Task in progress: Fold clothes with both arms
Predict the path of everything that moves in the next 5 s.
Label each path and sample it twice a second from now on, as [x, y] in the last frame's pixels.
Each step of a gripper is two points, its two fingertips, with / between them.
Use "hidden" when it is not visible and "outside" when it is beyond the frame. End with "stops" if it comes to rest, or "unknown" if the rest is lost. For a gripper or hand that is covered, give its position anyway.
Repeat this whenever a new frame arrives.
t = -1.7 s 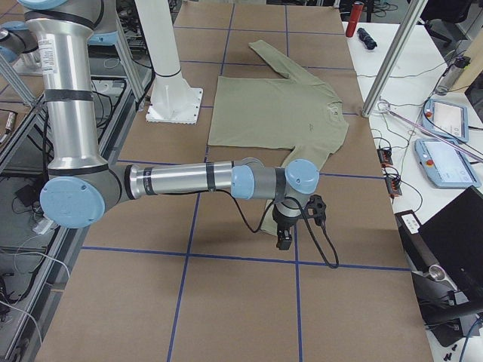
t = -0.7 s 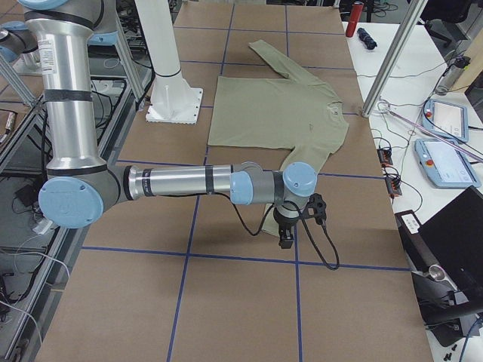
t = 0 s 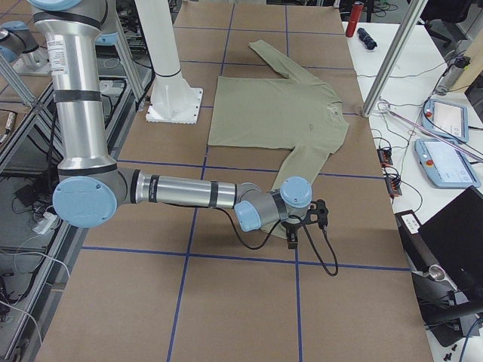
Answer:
olive green long-sleeved shirt: [280, 125] [280, 125] [280, 125] [280, 125] [280, 125] [280, 125] [280, 122] [279, 115] [278, 110] stops
robot's right gripper: [289, 218]/[291, 242] [299, 217]/[298, 240] [295, 219]/[293, 240] [289, 224]/[287, 243] [287, 229]/[286, 239] [283, 223]/[283, 224] [276, 175]/[276, 175] [296, 112]/[296, 112] [310, 72]/[310, 72] [300, 68]/[300, 68] [297, 68]/[297, 68]

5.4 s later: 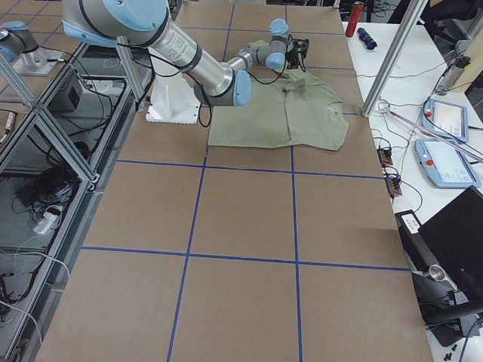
robot's left gripper: outside/[287, 3] [290, 1]/[286, 6] [287, 14]/[284, 18] [276, 29]/[275, 32] [268, 35]/[267, 38] [263, 36]/[262, 39] [261, 38]/[260, 41] [261, 39]/[260, 42] [261, 40]/[259, 43] stops
robot's right gripper: [297, 66]/[296, 68] [297, 57]/[294, 67] [300, 59]/[296, 74] [307, 78]/[302, 94] [310, 93]/[305, 110] [309, 96]/[304, 114] [309, 99]/[304, 116] stops

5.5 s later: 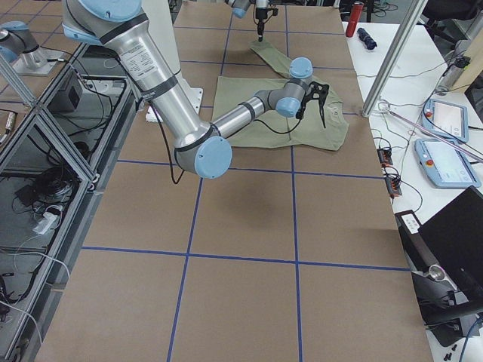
robot's left gripper: [261, 43]/[261, 43] [273, 51]/[273, 51] [296, 75]/[296, 75] [303, 99]/[303, 99] [294, 114]/[294, 114] [286, 115]/[291, 114] [270, 95]/[275, 93] [259, 74]/[261, 72] [256, 69]/[258, 68] stops
robot's right gripper: [306, 101]/[301, 118] [310, 120]/[306, 138] [309, 153]/[307, 173] [306, 171]/[305, 192] [305, 174]/[305, 195] [305, 170]/[302, 190] [285, 141]/[279, 159] [244, 125]/[237, 141] [217, 129]/[208, 143] [213, 136]/[205, 149] [212, 140]/[208, 147]

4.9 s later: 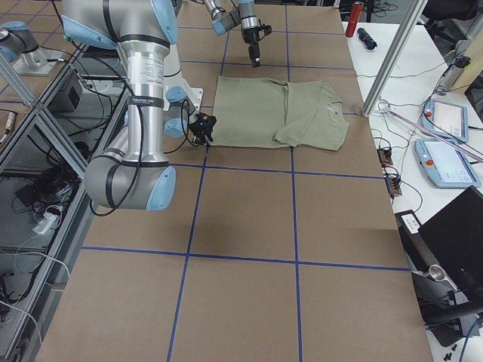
olive green long-sleeved shirt: [277, 114] [277, 114] [277, 114] [277, 114] [277, 114] [277, 114] [277, 114] [276, 112] [275, 110] [280, 109] [290, 109]
robot's left gripper: [256, 69]/[258, 68] [255, 69]/[258, 68] [241, 74]/[245, 76] [225, 75]/[229, 80] [220, 76]/[224, 81] [219, 77]/[222, 82] [220, 78]/[220, 78] [208, 69]/[208, 69] [213, 57]/[213, 57] [244, 56]/[245, 56] [277, 55]/[277, 56]
robot's right gripper: [213, 140]/[208, 147] [211, 143]/[211, 143] [211, 140]/[211, 140] [211, 139]/[211, 140] [211, 139]/[211, 140] [211, 139]/[211, 140] [211, 139]/[210, 139] [206, 131]/[206, 131] [215, 116]/[215, 117] [251, 116]/[251, 117] [293, 120]/[293, 121]

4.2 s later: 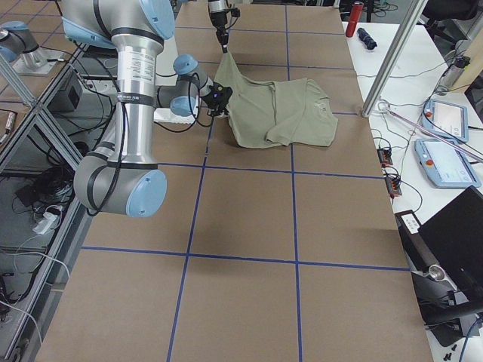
olive green long-sleeved shirt: [275, 109] [285, 109] [295, 109] [296, 112] stops
robot's left gripper: [225, 55]/[225, 55] [259, 57]/[260, 58] [288, 56]/[288, 56] [301, 68]/[301, 68] [305, 73]/[305, 73] [306, 74]/[307, 74] [307, 72]/[308, 73] stops
robot's right gripper: [227, 114]/[227, 115] [271, 118]/[271, 118] [306, 123]/[306, 124] [319, 132]/[319, 132] [322, 143]/[321, 143] [322, 142]/[321, 144] [324, 135]/[321, 143] [293, 130]/[287, 142] [268, 135]/[259, 148] [267, 137]/[259, 149] [271, 139]/[264, 150]

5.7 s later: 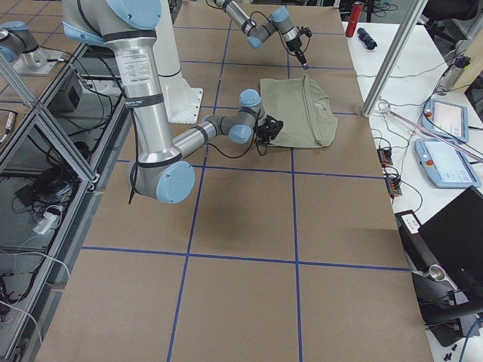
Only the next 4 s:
olive green long-sleeved shirt: [297, 114] [270, 121] [244, 128] [235, 131] [235, 131] [234, 131] [236, 130] [239, 128] [241, 126]
robot's left gripper: [305, 68]/[306, 70] [298, 65]/[299, 67] [275, 68]/[276, 68] [260, 74]/[263, 74] [247, 86]/[250, 87] [241, 89]/[245, 91] [239, 91]/[242, 93] [239, 92]/[240, 92] [251, 88]/[251, 88]
robot's right gripper: [268, 143]/[268, 143] [242, 137]/[241, 137] [189, 135]/[189, 135] [168, 127]/[162, 135] [211, 118]/[199, 132] [238, 121]/[226, 136] [242, 123]/[231, 137] [243, 122]/[232, 137] [247, 120]/[236, 135]

